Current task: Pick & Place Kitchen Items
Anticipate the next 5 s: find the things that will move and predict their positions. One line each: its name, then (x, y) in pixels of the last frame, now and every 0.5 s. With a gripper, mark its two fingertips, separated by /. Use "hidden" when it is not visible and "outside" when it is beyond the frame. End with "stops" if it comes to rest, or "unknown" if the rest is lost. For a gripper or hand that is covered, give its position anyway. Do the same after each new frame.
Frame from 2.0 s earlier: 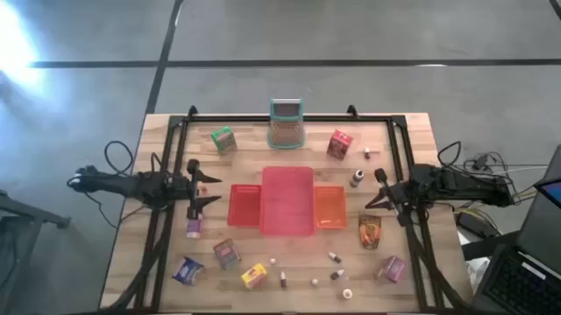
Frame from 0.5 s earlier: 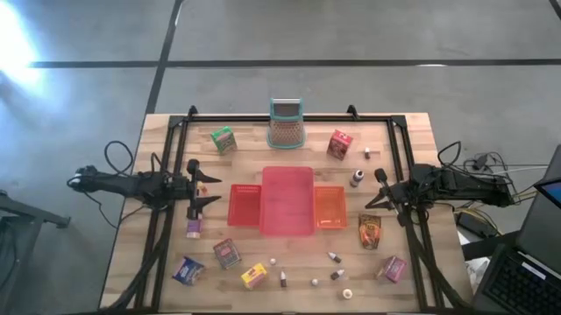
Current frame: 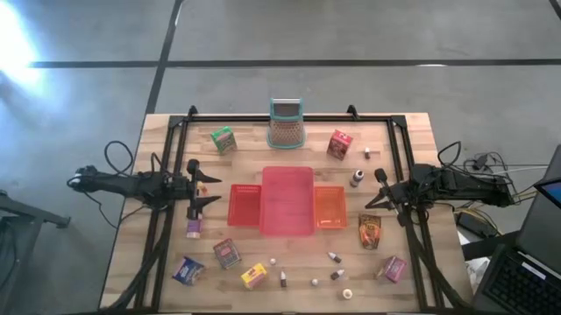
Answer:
robot's right gripper: (365, 209)/(365, 209) (365, 209)/(365, 209) (372, 197)/(372, 197) (370, 158)/(370, 158) (369, 136)/(369, 136) (362, 136)/(362, 136) (357, 129)/(364, 123) (347, 135)/(357, 124) (343, 143)/(352, 131) (343, 146)/(352, 134) (340, 146)/(349, 134)

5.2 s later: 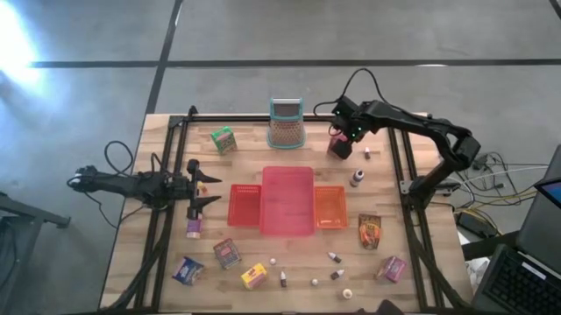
red carton: (339, 144) (339, 145) (338, 142) (338, 140) (324, 150) (309, 162) (300, 170) stops
robot's right gripper: (341, 147)/(349, 136) (341, 150)/(347, 141) (342, 150)/(346, 143) (342, 144)/(346, 137) (328, 157)/(330, 148) (311, 169)/(311, 160) (304, 176)/(304, 167) stops

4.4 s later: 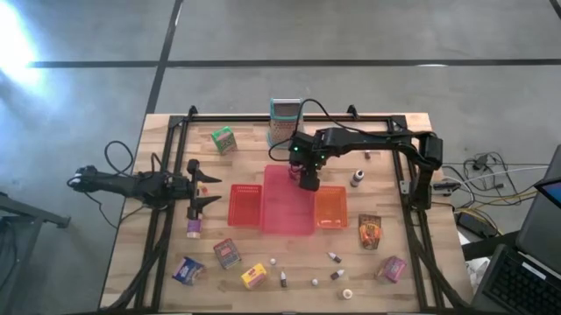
robot's right gripper: (302, 177)/(303, 168) (303, 179)/(304, 169) (305, 180)/(307, 166) (305, 175)/(307, 161) (319, 199)/(318, 186) (338, 226)/(339, 214) (355, 251)/(359, 242) (369, 267)/(377, 263) (378, 277)/(389, 276) (382, 258)/(387, 256) (377, 241)/(378, 240)

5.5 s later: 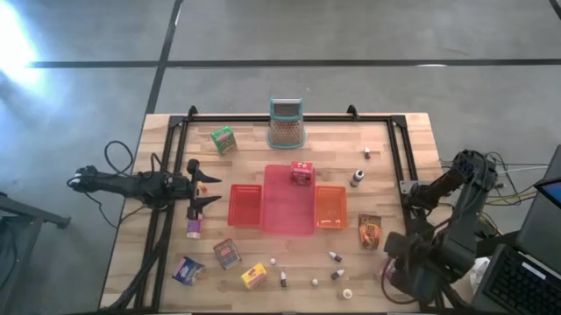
robot's right gripper: (398, 260)/(401, 250) (391, 257)/(387, 238) (400, 256)/(391, 243) (403, 264)/(396, 254) (401, 261)/(397, 256) (401, 267)/(396, 262) (402, 269)/(393, 259) (406, 280)/(395, 266) (404, 278)/(395, 268) (401, 278)/(393, 271) (401, 278)/(389, 267)

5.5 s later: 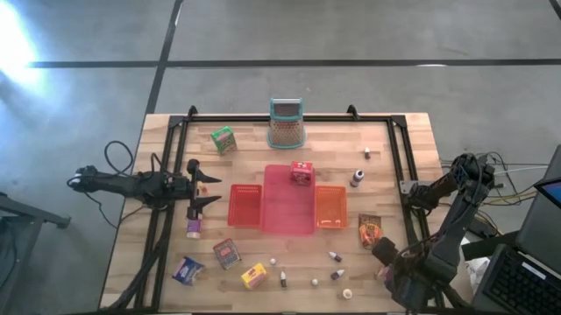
purple carton: (391, 269) (390, 269) (386, 268) (374, 260) (356, 242) (337, 224) (314, 201) (298, 186) stops
robot's right gripper: (404, 275)/(389, 263) (401, 273)/(390, 264) (393, 272)/(387, 265) (388, 272)/(383, 265) (371, 251)/(368, 243) (347, 227)/(345, 220) (318, 204)/(317, 197) (305, 191)/(304, 183) stops

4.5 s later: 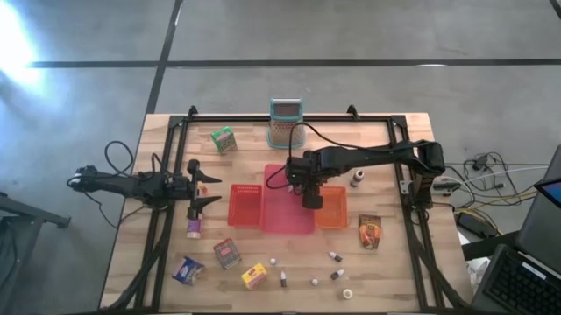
robot's right gripper: (305, 189)/(305, 181) (306, 191)/(306, 180) (309, 188)/(310, 176) (321, 179)/(322, 169) (333, 169)/(334, 164) (333, 167)/(333, 166) (356, 164)/(356, 160) (359, 172)/(359, 167) (354, 172)/(354, 164) (350, 166)/(350, 160) (342, 160)/(343, 157)

